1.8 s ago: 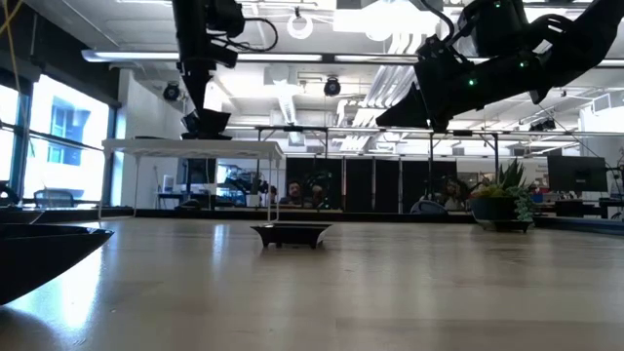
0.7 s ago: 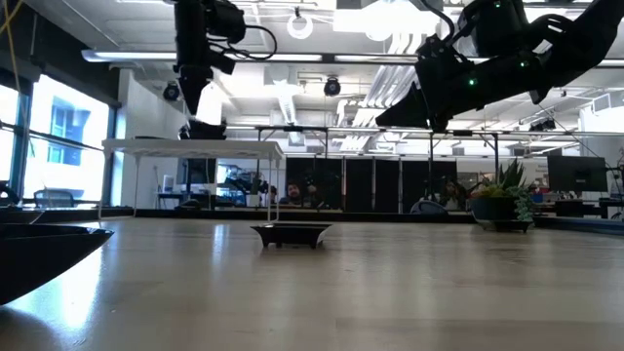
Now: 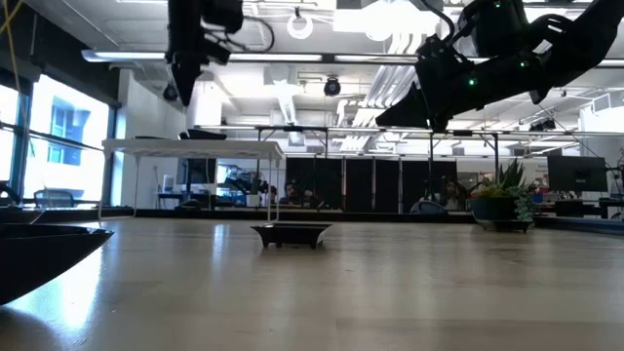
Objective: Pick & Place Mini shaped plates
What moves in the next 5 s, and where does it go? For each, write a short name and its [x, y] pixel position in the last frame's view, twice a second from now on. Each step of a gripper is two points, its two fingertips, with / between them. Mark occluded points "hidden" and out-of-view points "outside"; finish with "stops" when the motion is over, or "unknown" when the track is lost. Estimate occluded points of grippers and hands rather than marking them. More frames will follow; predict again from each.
black oval mini dish: [6, 220] [6, 220] [6, 220] [6, 220] [6, 220] [6, 220] [6, 220] [5, 220] [3, 220] [28, 198] [88, 148]
robot's left gripper: [183, 106]/[185, 107] [233, 67]/[233, 67] [242, 120]/[242, 120] [222, 159]/[222, 159] [68, 150]/[63, 149] [51, 190]/[22, 186] [26, 203]/outside [37, 219]/[9, 215] [10, 219]/outside [71, 183]/[71, 183] [138, 115]/[138, 115]

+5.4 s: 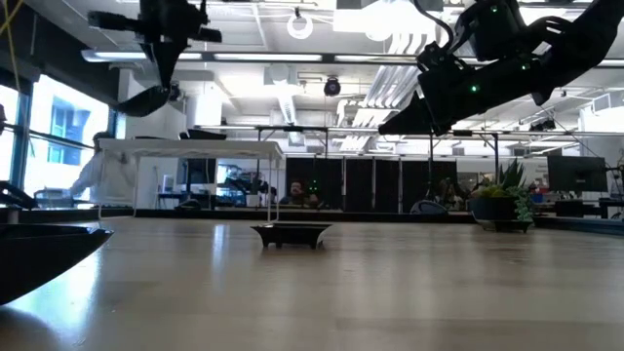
black oval mini dish: [142, 102] [151, 106] [150, 109] [149, 114] [152, 124] [152, 126] [147, 132] [141, 138] stops
robot's left gripper: [165, 88]/[165, 88] [164, 95]/[164, 95] [166, 98]/[166, 98] [165, 103]/[165, 103] [168, 114]/[168, 114] [167, 115]/[167, 115] [170, 115]/[166, 116] [174, 112]/[168, 114] [198, 107]/[198, 107] [238, 102]/[238, 102] [244, 128]/[244, 128]

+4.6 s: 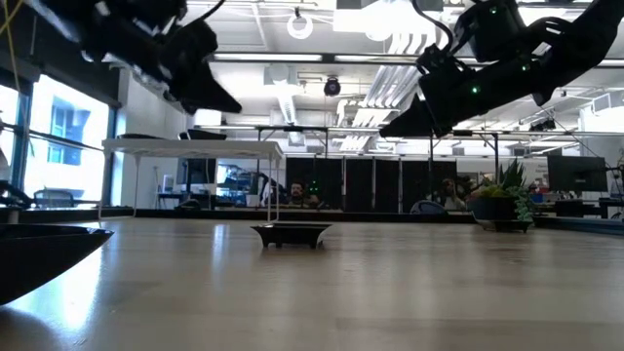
black square footed dish: [291, 234] [291, 234] [291, 234] [290, 233] [306, 233] [330, 235] [332, 235] [327, 234] [314, 231] stops
robot's left gripper: [241, 108]/[241, 108] [248, 139]/[248, 139] [278, 178]/[277, 177] [288, 220]/[287, 225] [290, 226]/[289, 232] [296, 213]/[297, 226] [316, 220]/[310, 232] [312, 226]/[309, 230] [306, 223]/[306, 223] [306, 175]/[306, 175] [310, 206]/[305, 216]

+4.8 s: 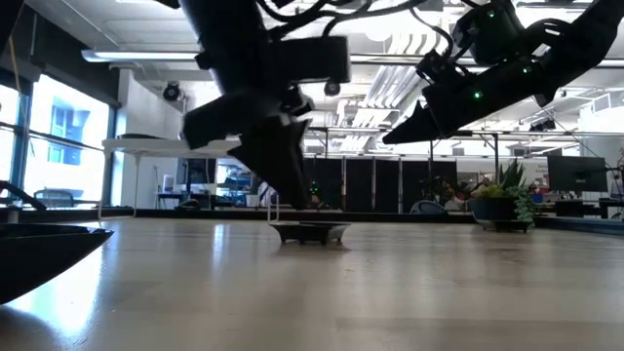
black square footed dish: [310, 232] [309, 229] [308, 226] [304, 209] [288, 136] [254, 98] [257, 111] [255, 128] [251, 137] stops
robot's left gripper: [307, 204]/[305, 208] [311, 217]/[305, 229] [305, 237]/[301, 246] [304, 222]/[304, 223] [286, 140]/[286, 140] [257, 98]/[257, 98] [259, 112]/[259, 112] [255, 129]/[255, 129] [254, 138]/[254, 138] [249, 137]/[249, 140] [249, 118]/[251, 120]

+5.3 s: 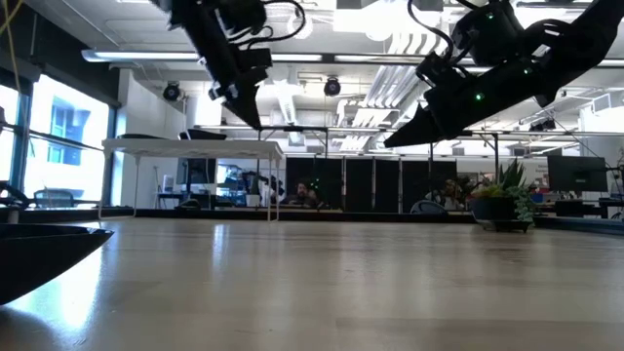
black shallow footed dish: [504, 225] [504, 225] [504, 225] [504, 225] [503, 222] [501, 216] [502, 217] [500, 224] [498, 225] [476, 216] [420, 152]
robot's left gripper: [259, 128]/[259, 129] [275, 130]/[275, 130] [280, 112]/[280, 112] [276, 127]/[276, 127] [275, 128]/[275, 128] [273, 134]/[273, 134] [272, 134]/[272, 134] [272, 133]/[272, 133] [272, 133]/[272, 133] [272, 133]/[272, 133] [279, 129]/[279, 129]
robot's right gripper: [385, 144]/[385, 144] [395, 162]/[395, 162] [479, 191]/[488, 191] [520, 210]/[529, 210] [519, 229]/[527, 230] [508, 221]/[515, 223] [504, 219]/[519, 223] [493, 208]/[511, 214] [504, 219]/[517, 223] [493, 215]/[494, 215] [426, 155]/[427, 156]

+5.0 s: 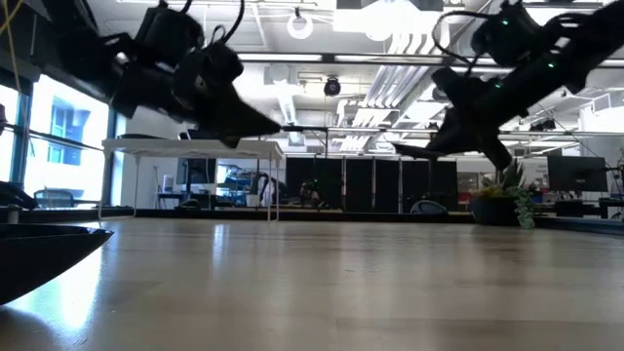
black shallow footed dish: [420, 152] [367, 166] [336, 158] [312, 149] [312, 141] [307, 142] [288, 137] [259, 115] [253, 123] [252, 135] [252, 137]
robot's left gripper: [279, 129]/[279, 129] [300, 115]/[296, 117] [302, 125]/[298, 133] [295, 133]/[290, 141] [294, 134]/[291, 140] [292, 139]/[291, 139] [285, 143]/[285, 143] [253, 115]/[253, 115] [249, 118]/[249, 118] [251, 131]/[251, 131] [252, 129]/[251, 133]
robot's right gripper: [426, 155]/[427, 156] [370, 174]/[371, 174] [321, 160]/[322, 160] [315, 152]/[315, 153] [310, 144]/[311, 145] [309, 142]/[310, 145] [330, 121]/[338, 131] [365, 126]/[370, 133] [372, 137]/[375, 143] stops

